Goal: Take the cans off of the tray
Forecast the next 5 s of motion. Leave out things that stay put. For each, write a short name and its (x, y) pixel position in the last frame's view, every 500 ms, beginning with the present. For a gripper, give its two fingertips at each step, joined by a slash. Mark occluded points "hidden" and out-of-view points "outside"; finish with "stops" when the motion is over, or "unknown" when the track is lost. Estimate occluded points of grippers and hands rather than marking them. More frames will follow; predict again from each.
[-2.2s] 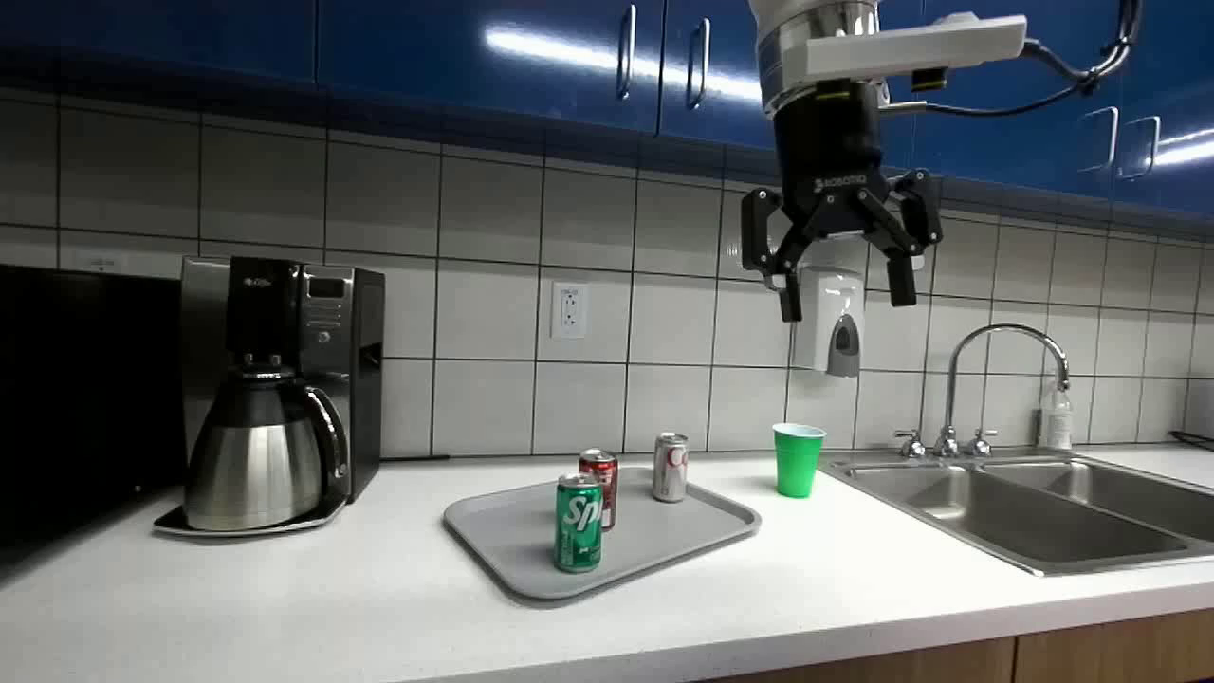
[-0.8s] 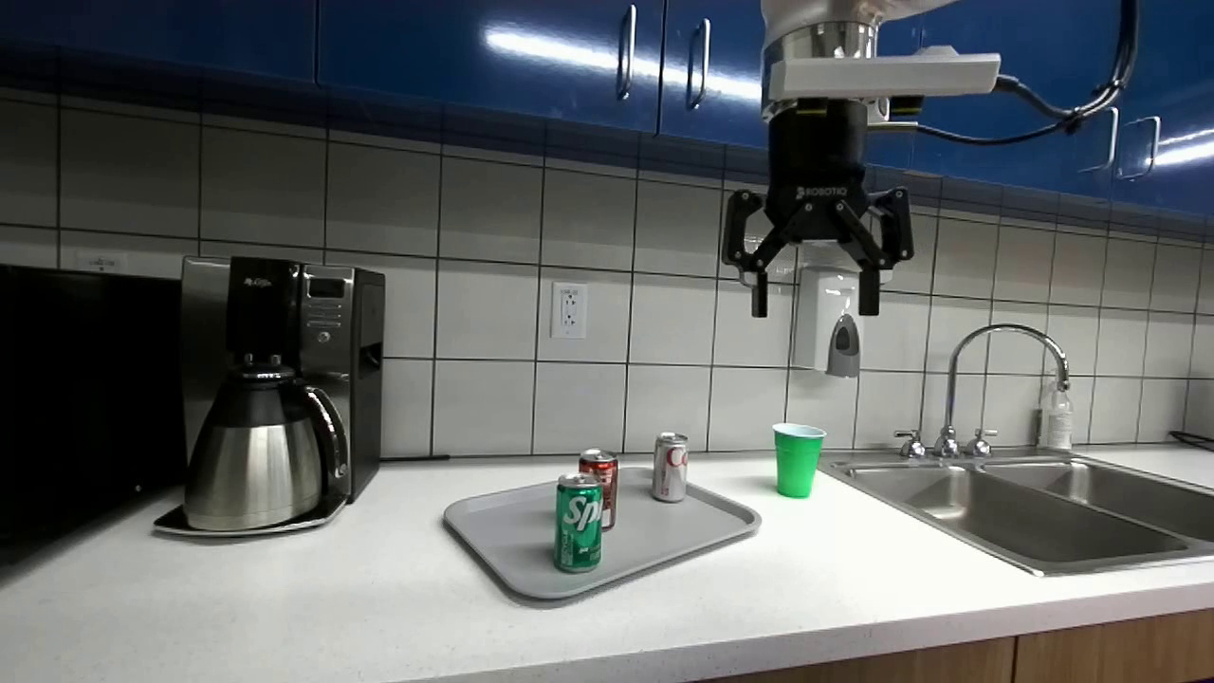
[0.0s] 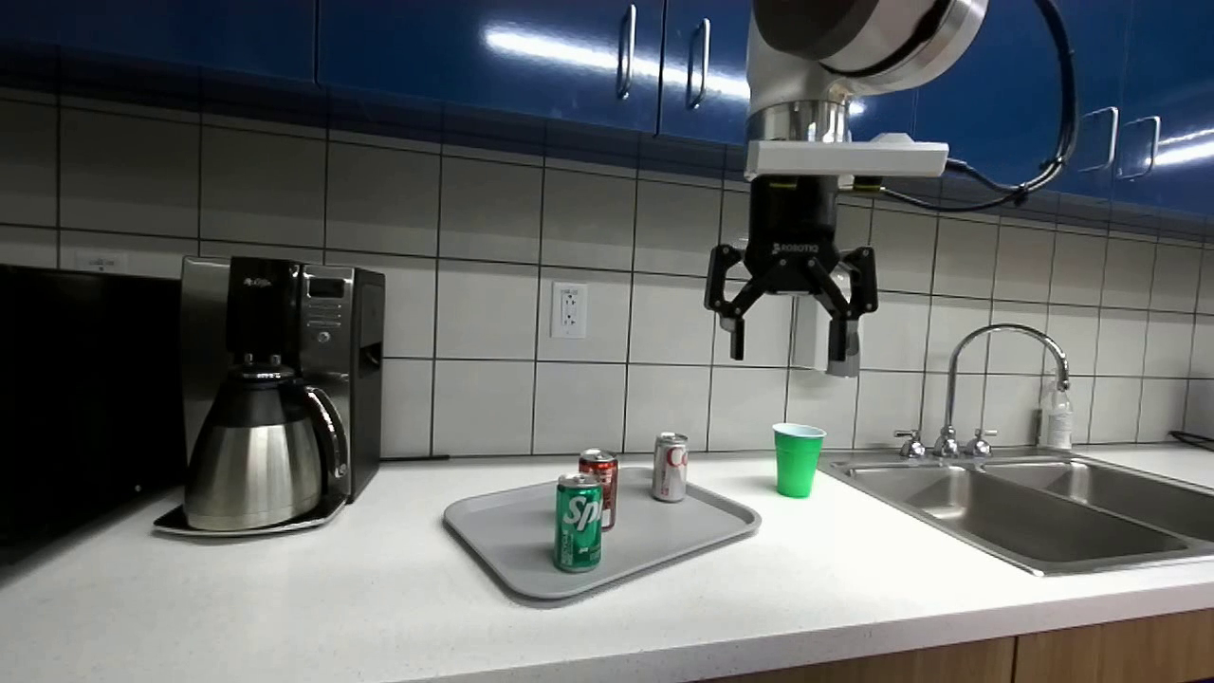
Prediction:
gripper: (831, 359)/(741, 358) (826, 382)/(745, 386) (809, 398)/(735, 401) (790, 407)/(722, 410) (782, 416)/(720, 420) (764, 430)/(705, 434) (742, 436)/(685, 439) (731, 443)/(676, 446) (722, 450)/(669, 453) (710, 452)/(658, 455) (706, 455)/(656, 458)

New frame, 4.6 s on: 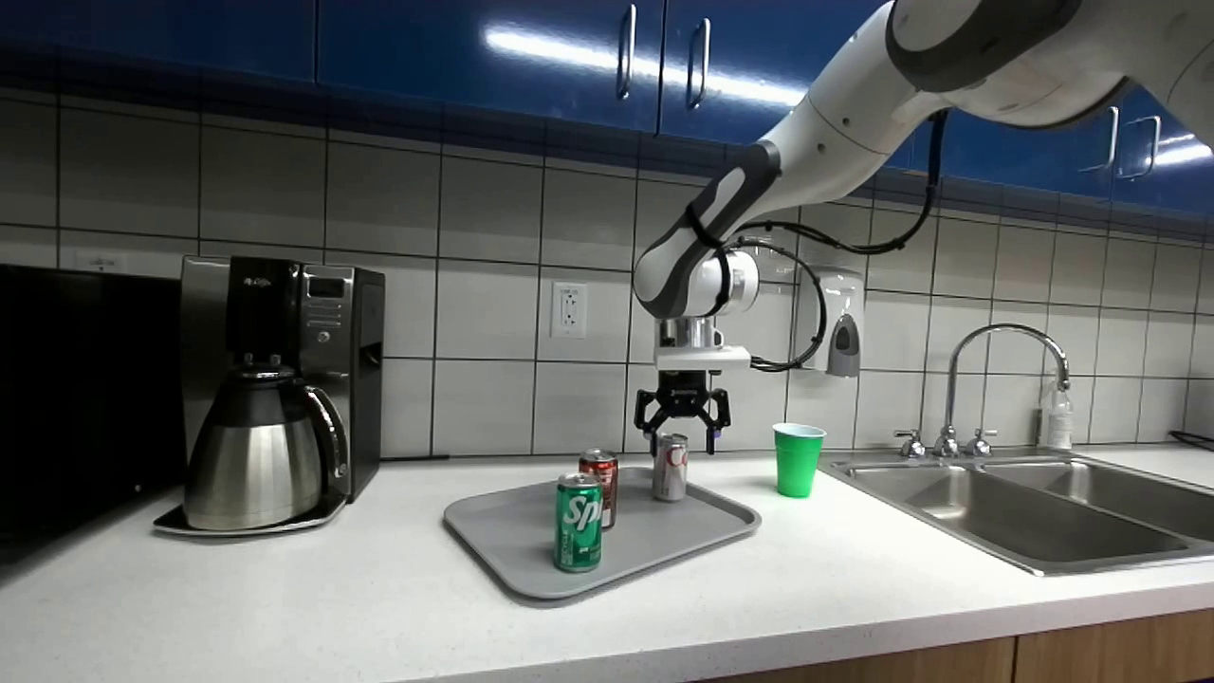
silver Diet Coke can: (670, 467) (670, 467) (670, 467) (670, 467) (670, 467) (670, 465) (668, 455) (675, 445) (690, 440) (708, 443) (721, 450)
gripper: (708, 453)/(657, 456) (705, 455)/(655, 458) (700, 457)/(651, 460) (696, 458)/(647, 461) (688, 464)/(655, 466) (688, 463)/(655, 464) (684, 453)/(652, 454) (689, 442)/(657, 443) (707, 438)/(674, 439) (725, 441)/(693, 441) (740, 450)/(707, 449)

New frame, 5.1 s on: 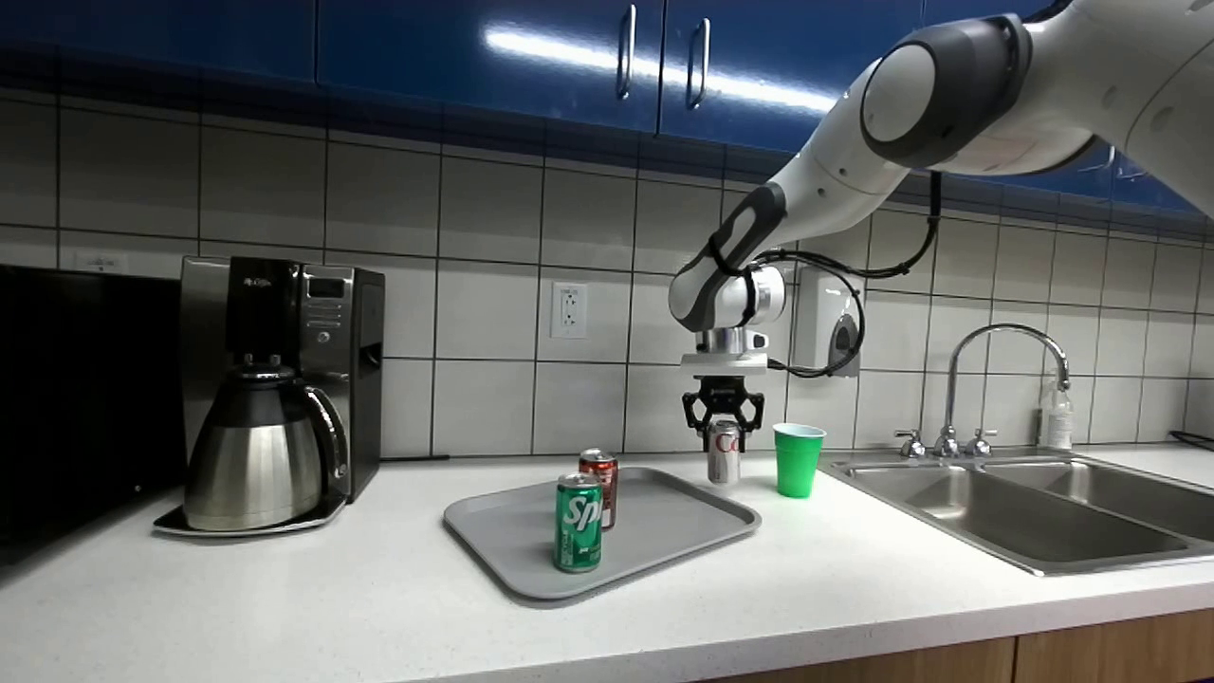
gripper: (742, 451)/(709, 451) (750, 459)/(717, 458) (758, 455)/(709, 453) (747, 435)/(699, 429) (745, 417)/(696, 409) (740, 412)/(688, 406) (711, 418)/(658, 412) (682, 417)/(628, 412) (658, 418)/(603, 416) (640, 428)/(584, 428) (639, 444)/(583, 448)

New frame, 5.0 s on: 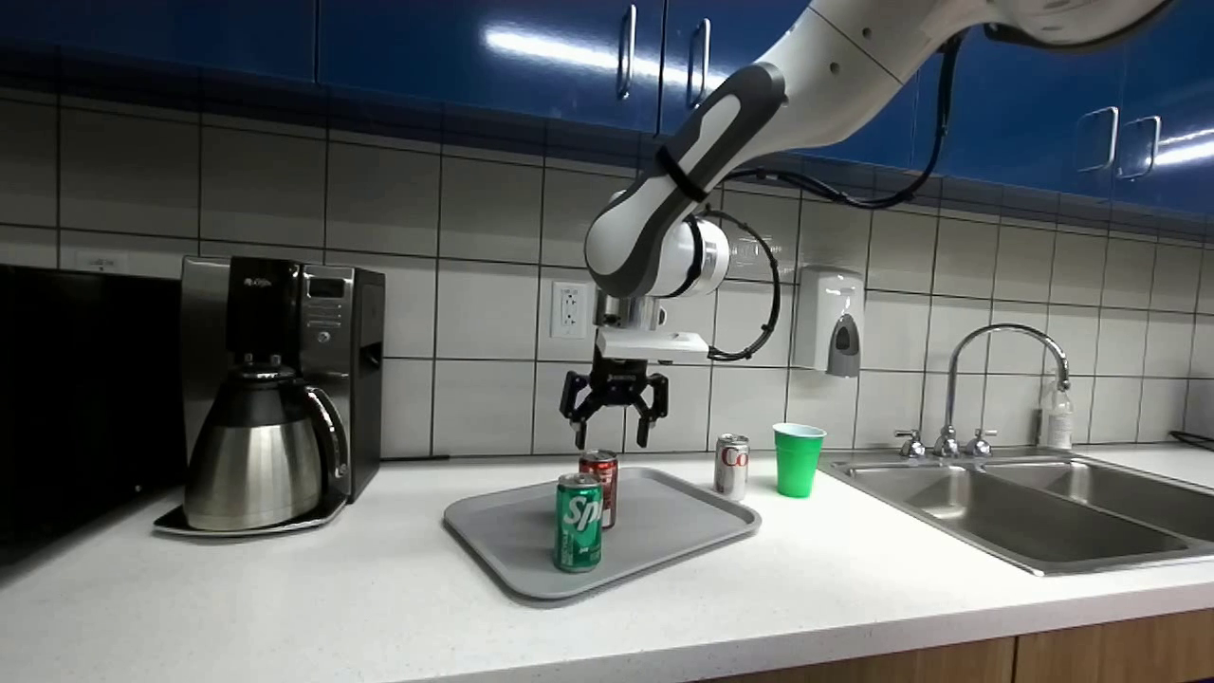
red Coca-Cola can: (598, 490) (598, 490) (598, 490) (598, 490) (598, 490) (599, 487) (604, 476) (612, 466) (632, 459) (661, 454) (691, 452)
gripper: (639, 444)/(583, 448) (631, 453)/(576, 459) (627, 464)/(572, 471) (623, 468)/(570, 475) (618, 471)/(576, 477) (615, 472)/(580, 477) (617, 460)/(582, 465) (631, 450)/(596, 453) (650, 444)/(614, 446) (680, 441)/(643, 442) (706, 436)/(669, 436)

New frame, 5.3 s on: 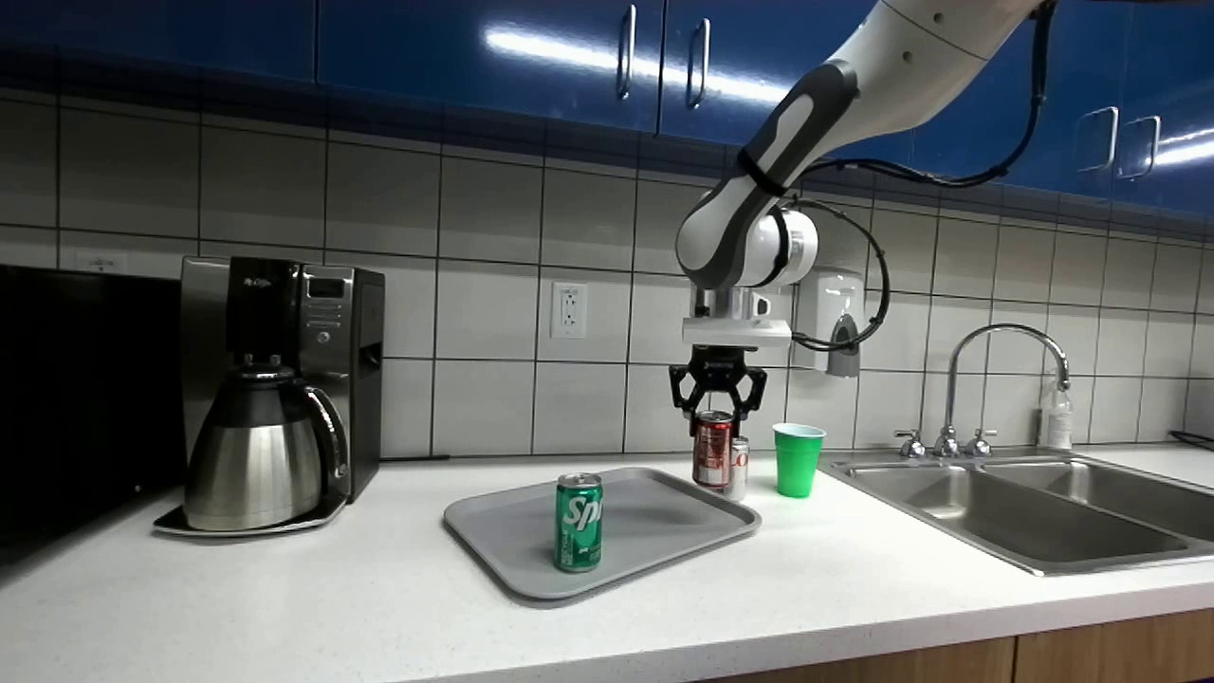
red Coca-Cola can: (711, 450) (741, 455) (759, 457) (782, 463) (801, 471) (820, 481) (830, 489) (835, 497) stops
gripper: (732, 435)/(694, 435) (761, 442)/(723, 441) (779, 444)/(741, 443) (804, 451)/(765, 448) (829, 461)/(790, 458) (842, 469)/(801, 465) (851, 477)/(810, 472) (859, 484)/(817, 479) (871, 479)/(808, 472) (867, 461)/(804, 453) (843, 442)/(781, 435)

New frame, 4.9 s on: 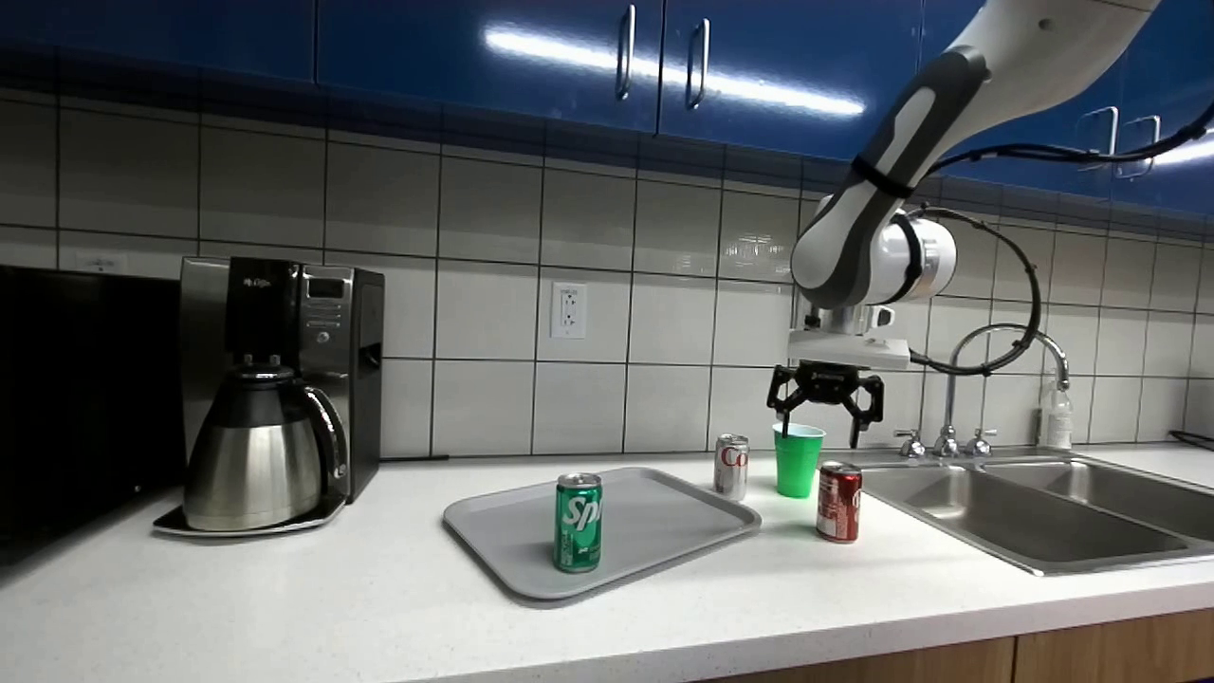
gripper: (849, 444)/(787, 436) (812, 439)/(750, 433) (771, 425)/(709, 425) (728, 420)/(666, 422) (685, 426)/(624, 428) (657, 428)/(596, 431) (631, 437)/(571, 444) (610, 444)/(550, 453) (611, 459)/(553, 470) (615, 478)/(556, 491) (616, 491)/(557, 505)

